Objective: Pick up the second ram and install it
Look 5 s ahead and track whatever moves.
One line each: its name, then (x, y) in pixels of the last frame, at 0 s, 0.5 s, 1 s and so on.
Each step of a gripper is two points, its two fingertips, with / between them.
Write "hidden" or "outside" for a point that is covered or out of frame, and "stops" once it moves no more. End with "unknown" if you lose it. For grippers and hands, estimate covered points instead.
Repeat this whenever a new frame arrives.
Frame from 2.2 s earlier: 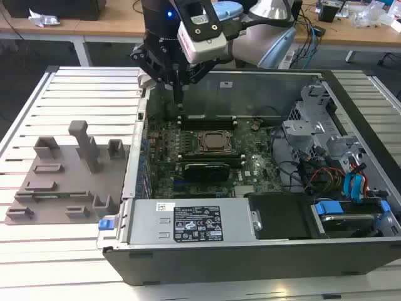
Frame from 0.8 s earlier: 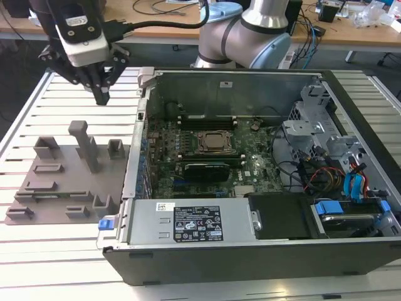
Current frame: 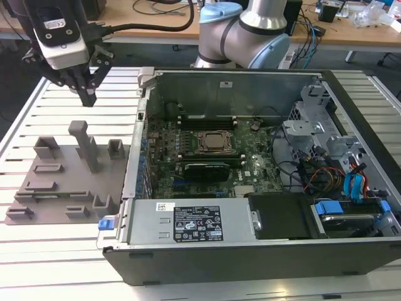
gripper: (90, 103)/(89, 103) (79, 105)/(79, 105) (67, 109)/(67, 109) (51, 115)/(51, 115) (45, 121)/(45, 121) (41, 129)/(41, 129) (39, 132)/(39, 132) stops

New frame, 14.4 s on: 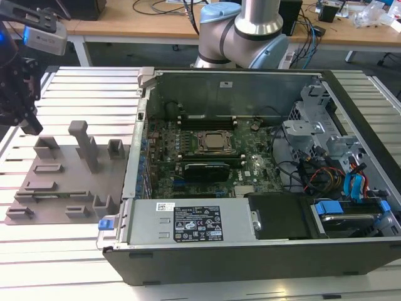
gripper: (38, 130)/(38, 130) (38, 130)/(38, 130) (35, 130)/(35, 130) (35, 129)/(34, 131) (38, 124)/(31, 136) (40, 128)/(33, 140) (42, 131)/(36, 143) (43, 133)/(37, 145) (44, 135)/(38, 147) (46, 137)/(39, 149) (47, 139)/(41, 151)

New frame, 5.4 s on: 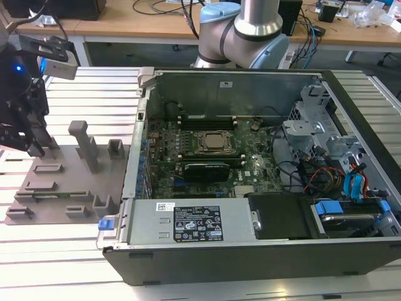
gripper: (48, 141)/(42, 153) (49, 143)/(43, 155) (51, 147)/(45, 158) (52, 152)/(46, 164) (53, 156)/(48, 167) (55, 159)/(49, 170) (57, 162)/(51, 173) (58, 164)/(53, 175) (59, 165)/(54, 177) (61, 169)/(56, 181) (60, 173)/(55, 185)

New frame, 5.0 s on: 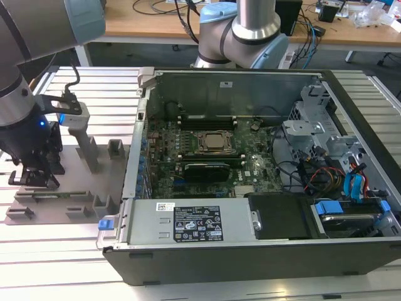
green RAM stick: (54, 196) (54, 196) (54, 196) (54, 196) (55, 196) (55, 196) (55, 195) (54, 194) (53, 191) (51, 188) (49, 186)
gripper: (60, 173)/(55, 185) (57, 179)/(53, 191) (60, 187)/(56, 198) (60, 187)/(56, 198) (58, 192)/(58, 193) (58, 192)/(58, 193) (58, 192)/(58, 193) (57, 191)/(57, 192) (56, 188)/(55, 190) (54, 185)/(53, 187) (52, 183)/(51, 184)

